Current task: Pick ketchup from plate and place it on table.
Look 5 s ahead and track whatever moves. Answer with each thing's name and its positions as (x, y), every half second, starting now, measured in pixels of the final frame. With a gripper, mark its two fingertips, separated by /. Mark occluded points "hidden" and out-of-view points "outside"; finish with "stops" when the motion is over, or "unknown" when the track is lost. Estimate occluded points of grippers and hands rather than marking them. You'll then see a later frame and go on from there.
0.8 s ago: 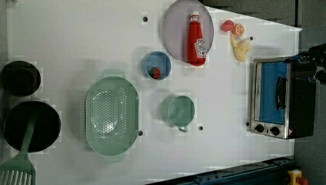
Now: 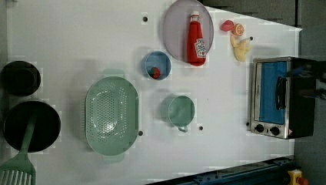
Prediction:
red ketchup bottle: (196, 42) (196, 42) (196, 42) (196, 42) (196, 40) (194, 36) (195, 33) (197, 37) (226, 33) (275, 37) (261, 60)
black robot gripper: (285, 75)/(300, 93) (254, 69)/(270, 82) (223, 64)/(239, 70) (204, 56)/(221, 60) (194, 50)/(209, 53) (187, 49)/(197, 51) (187, 46)/(197, 48) (190, 48)/(200, 50) (218, 46)/(227, 48) (263, 51)/(273, 53) (250, 73)/(259, 75)

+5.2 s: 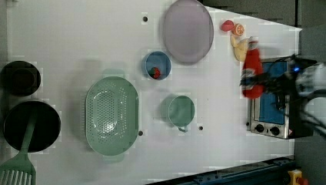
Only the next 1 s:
red ketchup bottle: (252, 71) (235, 79) (218, 86)
black robot gripper: (241, 82)/(250, 84) (227, 87)/(239, 92) (214, 91)/(228, 100)

